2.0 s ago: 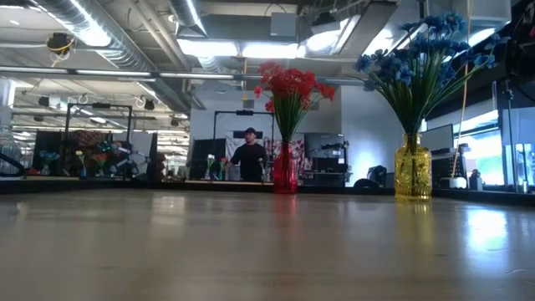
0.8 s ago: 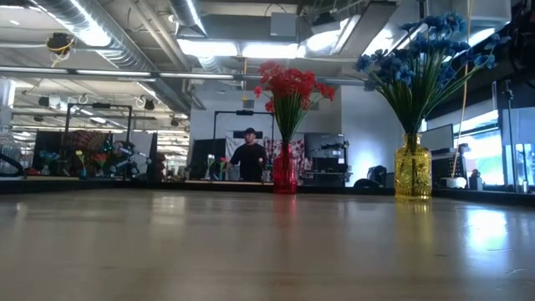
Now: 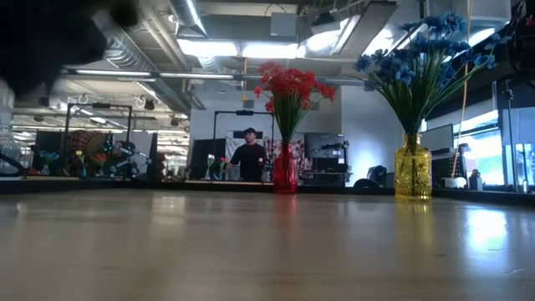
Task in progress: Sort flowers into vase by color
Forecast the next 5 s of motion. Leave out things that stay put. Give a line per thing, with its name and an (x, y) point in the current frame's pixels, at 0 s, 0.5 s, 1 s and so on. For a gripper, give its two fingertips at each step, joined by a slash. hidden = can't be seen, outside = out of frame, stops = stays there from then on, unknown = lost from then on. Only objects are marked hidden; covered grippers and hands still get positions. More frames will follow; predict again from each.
robot's left gripper: (40, 104)/(61, 97) outside outside (56, 168)/(58, 168) outside outside outside outside outside outside outside

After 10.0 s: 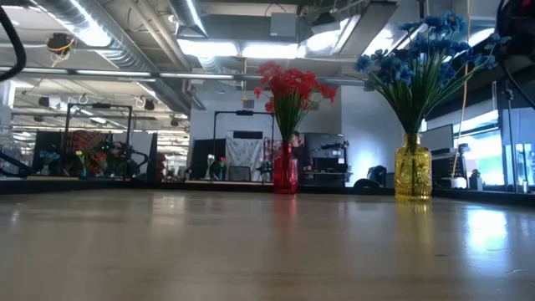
robot's left gripper: outside outside (258, 22)/(258, 22) outside outside outside outside outside outside outside outside

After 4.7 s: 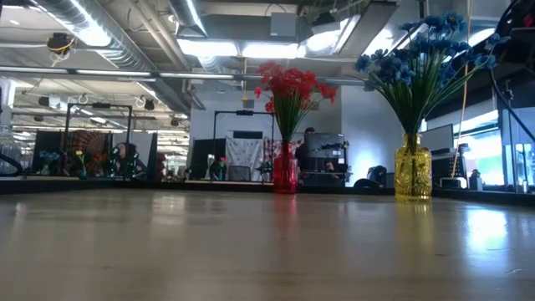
robot's left gripper: outside outside outside outside outside outside outside (283, 0)/outside outside outside (160, 2)/outside
robot's right gripper: outside outside outside outside outside outside outside outside outside/(447, 0) outside outside

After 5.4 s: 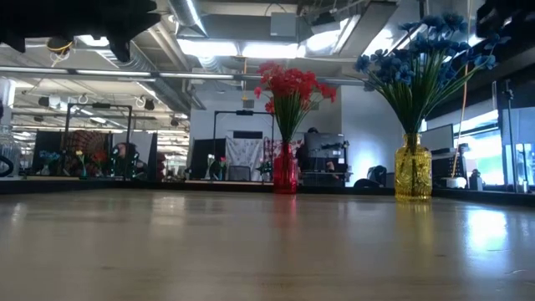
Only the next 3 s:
robot's left gripper: (161, 16)/(157, 6) (147, 37)/(143, 29) (145, 77)/(142, 70) stops
robot's right gripper: outside (459, 11)/(457, 12) (439, 57)/(437, 59) (433, 82)/(432, 84) stops

